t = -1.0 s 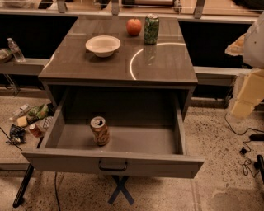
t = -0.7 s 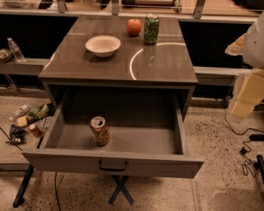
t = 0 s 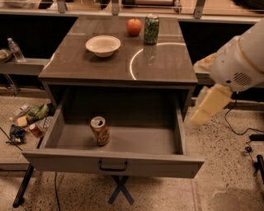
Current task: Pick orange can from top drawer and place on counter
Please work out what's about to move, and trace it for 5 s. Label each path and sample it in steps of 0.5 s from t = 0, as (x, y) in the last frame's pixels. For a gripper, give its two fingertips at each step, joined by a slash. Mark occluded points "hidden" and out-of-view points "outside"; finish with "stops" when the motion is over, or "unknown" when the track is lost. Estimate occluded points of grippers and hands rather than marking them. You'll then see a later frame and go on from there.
orange soda can: (100, 131) (100, 131) (100, 131) (100, 131) (100, 131) (100, 131) (100, 131) (100, 131) (100, 128) (107, 118) (113, 108)
robot gripper with yellow fingers: (190, 125)/(194, 65) (150, 127)/(163, 73) (123, 125)/(141, 72) (120, 127)/(139, 76) (111, 135)/(133, 89) (104, 139)/(126, 97) (96, 142)/(118, 103) (90, 139)/(107, 110) (90, 133)/(102, 115) (96, 122)/(109, 105) (102, 112)/(116, 94)

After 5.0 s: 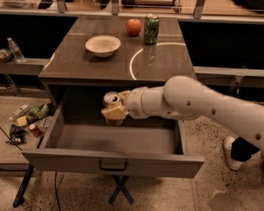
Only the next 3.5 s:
orange soda can: (113, 108) (123, 82) (134, 54) (138, 52) (141, 51) stops
robot gripper with yellow fingers: (102, 112)/(116, 94) (112, 84)/(127, 66) (123, 55)/(139, 37) (127, 53)/(142, 36) (132, 50)/(146, 36) (131, 53)/(146, 36) (130, 61)/(148, 35) (140, 63)/(163, 35)

